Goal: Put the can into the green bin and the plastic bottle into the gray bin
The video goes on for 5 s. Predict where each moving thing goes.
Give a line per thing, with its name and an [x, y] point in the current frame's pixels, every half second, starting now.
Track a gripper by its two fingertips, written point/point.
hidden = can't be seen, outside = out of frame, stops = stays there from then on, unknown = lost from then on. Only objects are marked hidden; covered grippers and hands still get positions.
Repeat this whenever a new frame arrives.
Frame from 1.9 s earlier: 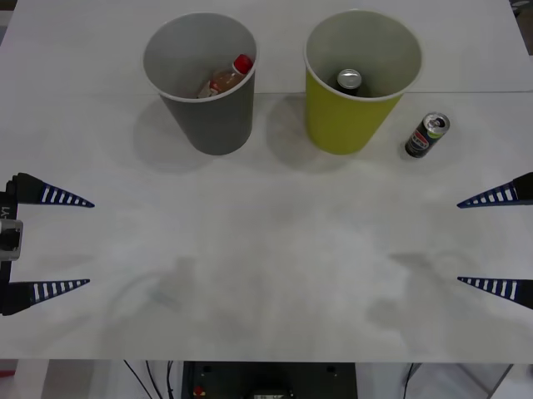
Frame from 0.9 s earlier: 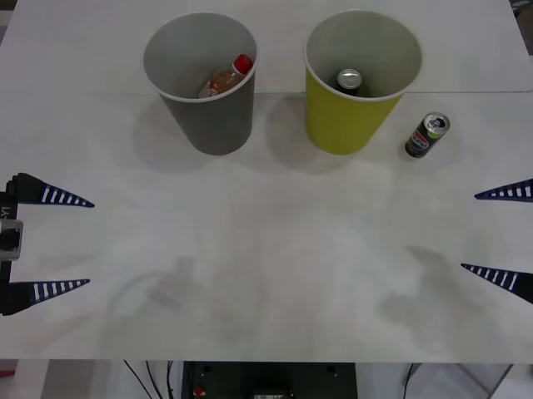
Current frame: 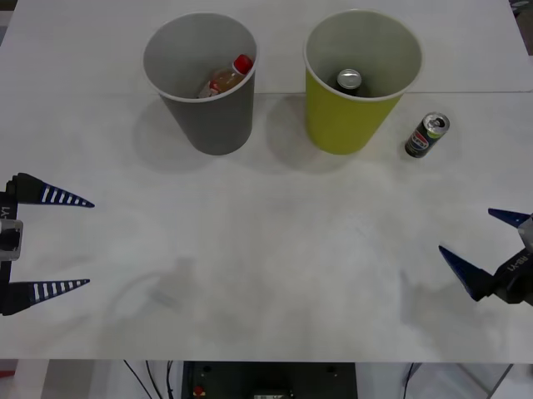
black Pepsi can: [427, 135] [427, 135] [427, 135] [427, 135] [427, 135] [427, 135] [427, 135] [427, 135] [426, 133] [430, 132] [446, 139]
robot's right gripper: [444, 246]/[491, 213] [446, 214]/[500, 206] [439, 192]/[487, 194] [426, 179]/[472, 181] [413, 169]/[459, 170] [402, 153]/[448, 154] [399, 137]/[445, 139] [398, 126]/[444, 127] [409, 126]/[431, 126] [421, 128]/[424, 128] [432, 133]/[436, 133]

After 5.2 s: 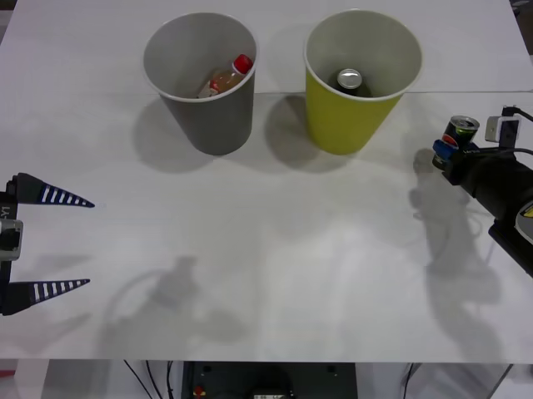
black Pepsi can: [455, 143] [494, 151] [530, 160] hidden [507, 46] [463, 45] [419, 44] [377, 54] [356, 95] [361, 99] [361, 100]
robot's right gripper: [443, 139]/[446, 139] [470, 147]/[474, 147] [528, 151]/[531, 151] outside [492, 54]/[497, 51] [435, 41]/[439, 39] [390, 39]/[394, 37] [371, 56]/[383, 47] [379, 39]/[418, 1] [447, 56]/[484, 9] [518, 117]/outside

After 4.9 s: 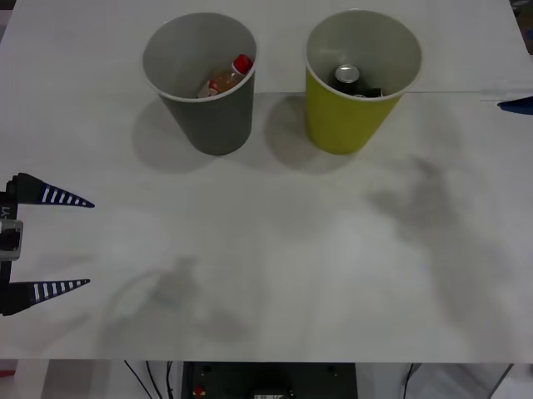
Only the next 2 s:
robot's right gripper: [506, 100]/outside outside outside outside [527, 288]/[531, 219]

